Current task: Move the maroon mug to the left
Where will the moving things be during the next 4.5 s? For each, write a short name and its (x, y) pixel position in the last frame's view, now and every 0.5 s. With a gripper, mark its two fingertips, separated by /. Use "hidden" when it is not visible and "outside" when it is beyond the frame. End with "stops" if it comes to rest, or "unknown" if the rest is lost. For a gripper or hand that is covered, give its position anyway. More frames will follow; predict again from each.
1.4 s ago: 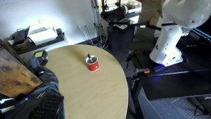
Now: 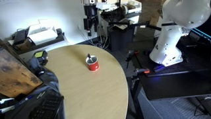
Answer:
red mug with white handle: (93, 63) (93, 63) (93, 63) (93, 63) (93, 63) (93, 63) (93, 65) (92, 67) (92, 71) (93, 80)
marker with black cap: (91, 59) (91, 59) (91, 59) (91, 59) (91, 59) (91, 59) (90, 60) (90, 63) (90, 67) (89, 77)
gripper: (95, 32)/(90, 36) (97, 41)/(92, 46) (103, 46)/(99, 52) (103, 46)/(99, 52) (97, 52)/(91, 57) (98, 57)/(94, 61) (97, 59)/(96, 60) (97, 60)/(96, 61) (94, 64)/(94, 65) (94, 72)/(93, 73)

